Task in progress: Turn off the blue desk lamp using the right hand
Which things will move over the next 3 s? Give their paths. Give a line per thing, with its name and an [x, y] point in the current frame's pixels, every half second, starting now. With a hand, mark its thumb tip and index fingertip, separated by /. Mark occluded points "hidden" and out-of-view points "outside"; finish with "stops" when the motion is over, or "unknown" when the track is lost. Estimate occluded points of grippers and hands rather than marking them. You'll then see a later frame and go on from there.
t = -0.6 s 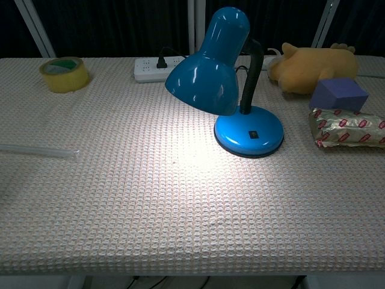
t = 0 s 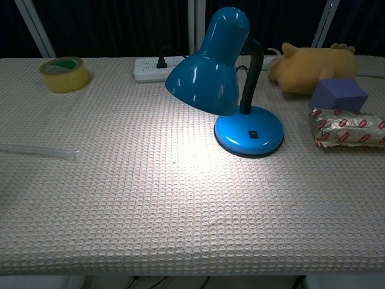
right robot hand: outside outside [353, 132]/[307, 96] [300, 152]/[262, 123] [289, 157]/[251, 134] [292, 152]/[256, 125] [303, 141]/[265, 111]

